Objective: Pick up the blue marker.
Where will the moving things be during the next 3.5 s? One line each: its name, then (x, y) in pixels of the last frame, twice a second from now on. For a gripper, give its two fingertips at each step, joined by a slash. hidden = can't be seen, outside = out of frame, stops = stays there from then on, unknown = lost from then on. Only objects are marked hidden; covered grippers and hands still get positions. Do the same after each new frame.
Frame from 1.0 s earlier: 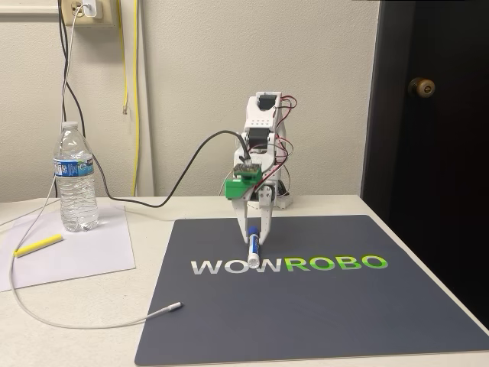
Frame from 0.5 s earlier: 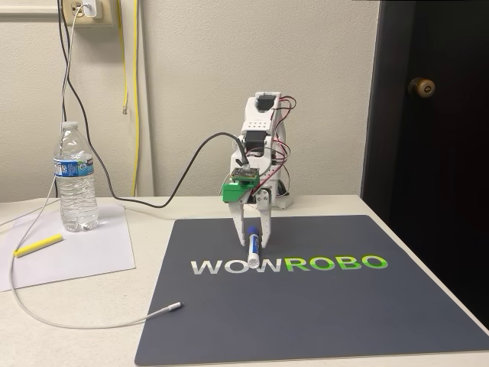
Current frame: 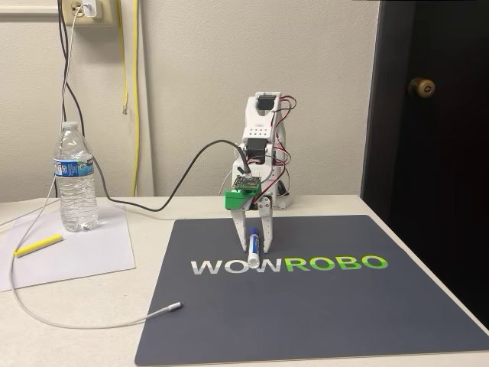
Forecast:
blue marker: (254, 247) (254, 248) (265, 224) (276, 201) (286, 173) (291, 137) (292, 141) (292, 147)
white robot gripper: (245, 252)/(266, 253) (249, 252)/(261, 253) (263, 229)/(272, 229) (276, 206)/(283, 204) (288, 178)/(292, 174) (291, 143)/(294, 133) (292, 147)/(294, 137) (291, 152)/(293, 144)

